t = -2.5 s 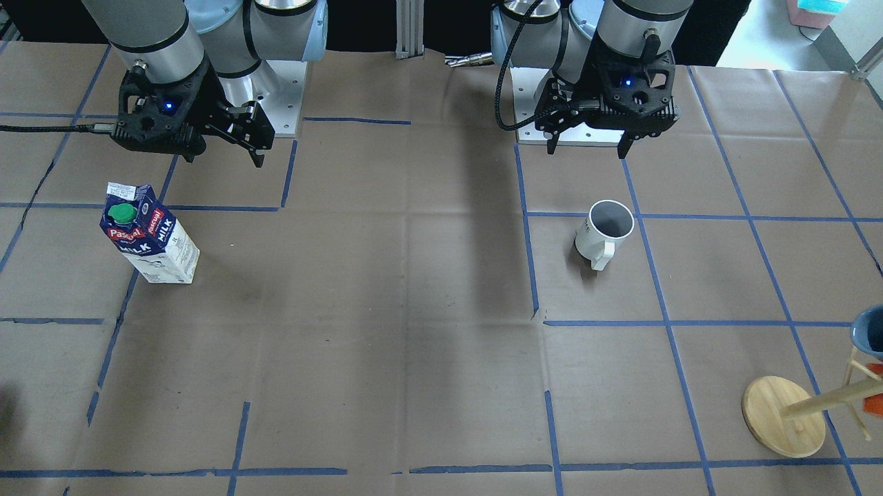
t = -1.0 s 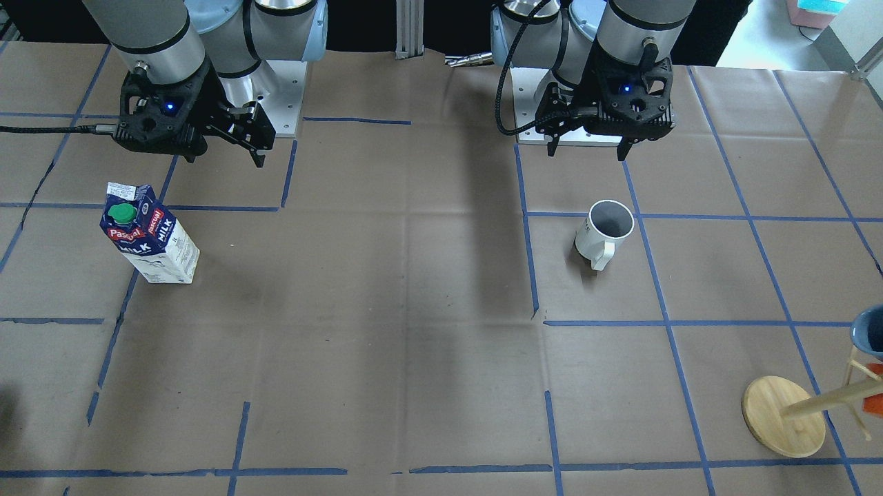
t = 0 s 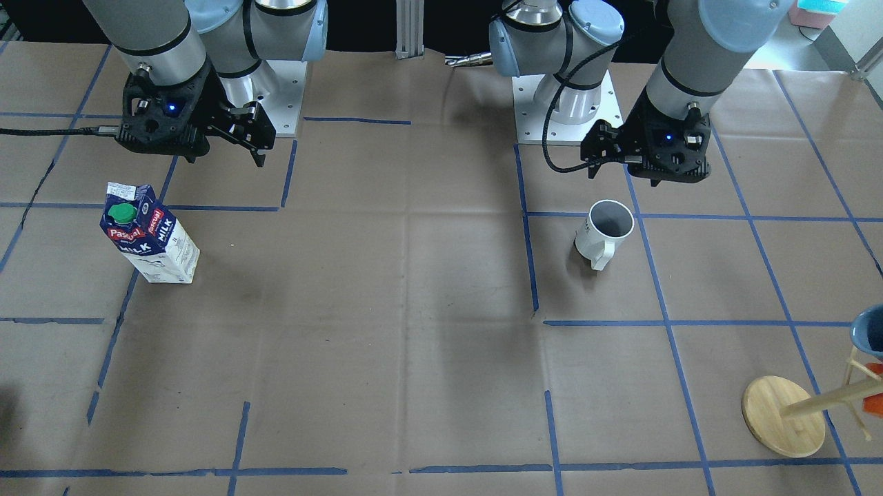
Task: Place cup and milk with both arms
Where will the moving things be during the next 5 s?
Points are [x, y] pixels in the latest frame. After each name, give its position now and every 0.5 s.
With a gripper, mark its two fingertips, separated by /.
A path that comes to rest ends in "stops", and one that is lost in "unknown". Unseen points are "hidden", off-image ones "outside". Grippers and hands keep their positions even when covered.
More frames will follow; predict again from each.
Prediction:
white mug: [604, 233] [604, 233] [604, 233] [604, 233] [603, 235] [599, 239] [596, 244] [568, 262] [505, 300] [450, 335] [441, 346]
robot's left gripper: [648, 183]/[591, 175] [660, 213]/[609, 205] [659, 223]/[612, 214] [649, 232]/[604, 224] [636, 239]/[605, 234] [621, 239]/[619, 239] [625, 244]/[623, 243] [602, 257]/[600, 256] [531, 298]/[529, 297] [477, 338]/[475, 337] [470, 343]/[467, 343]

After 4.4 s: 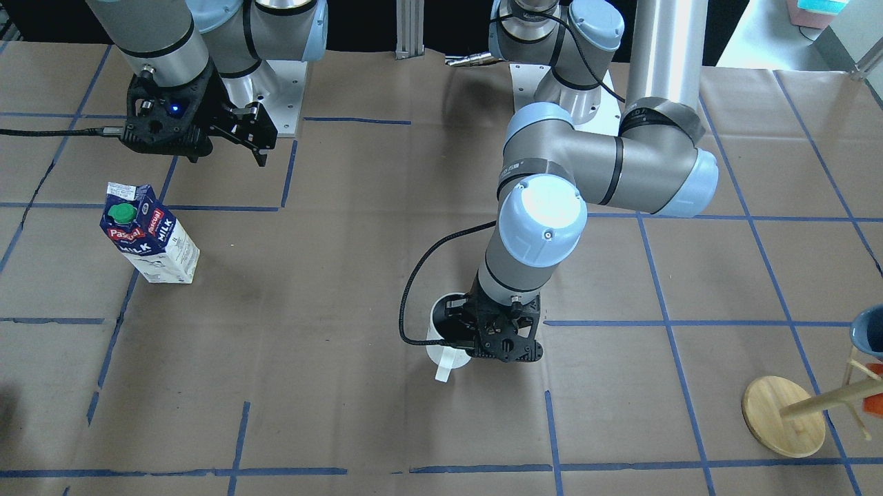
white mug: [451, 333] [443, 344] [434, 355] [430, 361] stops
robot's left gripper: [483, 333]/[481, 333] [470, 342]/[468, 342] [464, 353]/[462, 353] [453, 369]/[451, 369] [466, 372]/[446, 370] [496, 338]/[440, 332] [547, 257]/[486, 247] [599, 153]/[539, 147] [619, 107]/[560, 103] stops
robot's right gripper: [262, 162]/[200, 158] [262, 162]/[200, 158] [262, 162]/[200, 158] [262, 162]/[200, 158] [263, 165]/[202, 161] [265, 166]/[204, 162] [262, 166]/[201, 162] [198, 171]/[133, 170] [154, 180]/[93, 179] [159, 198]/[99, 199] [160, 204]/[100, 205]

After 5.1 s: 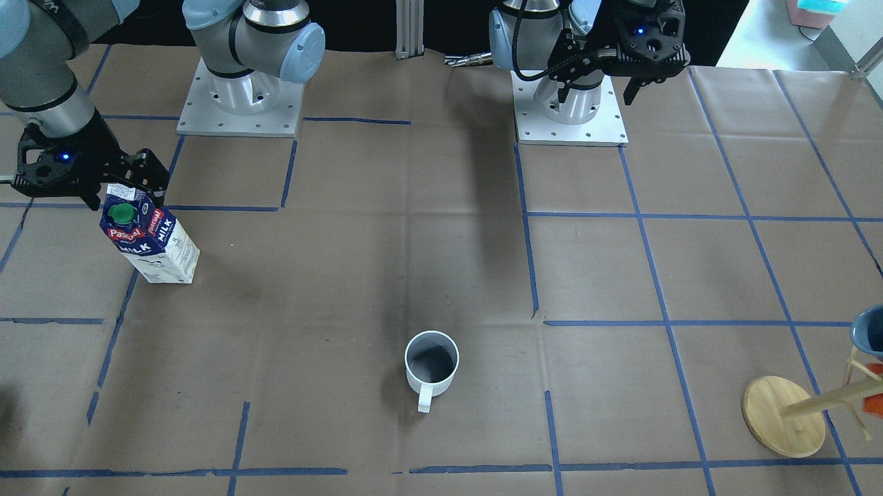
white mug: [430, 366] [430, 366] [430, 366] [430, 366] [430, 366] [431, 366] [439, 364] [447, 362] stops
blue and white milk carton with green cap: [150, 236] [152, 236] [153, 237] [135, 238] [120, 244] [153, 270] [243, 304] [333, 338] [396, 362] stops
robot's left gripper: [622, 104]/[563, 100] [605, 120]/[548, 110] [620, 112]/[559, 100] [637, 88]/[573, 77] [633, 97]/[572, 88] [639, 105]/[576, 96] stops
robot's right gripper: [160, 204]/[100, 206] [169, 206]/[113, 207] [168, 212]/[125, 213] [147, 217]/[126, 218] [115, 213]/[93, 212] [163, 246]/[138, 246] [319, 325]/[294, 325] [404, 347]/[381, 347] [400, 349]/[378, 349] [399, 349]/[374, 348] [407, 332]/[342, 331]

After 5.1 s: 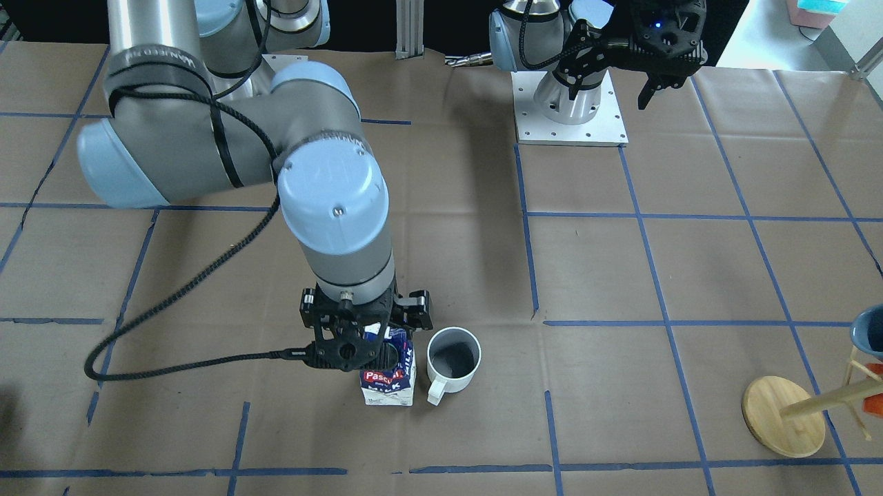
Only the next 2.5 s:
robot's right gripper: [401, 320]/[334, 319] [302, 235]/[232, 237] [250, 162]/[184, 160] stops

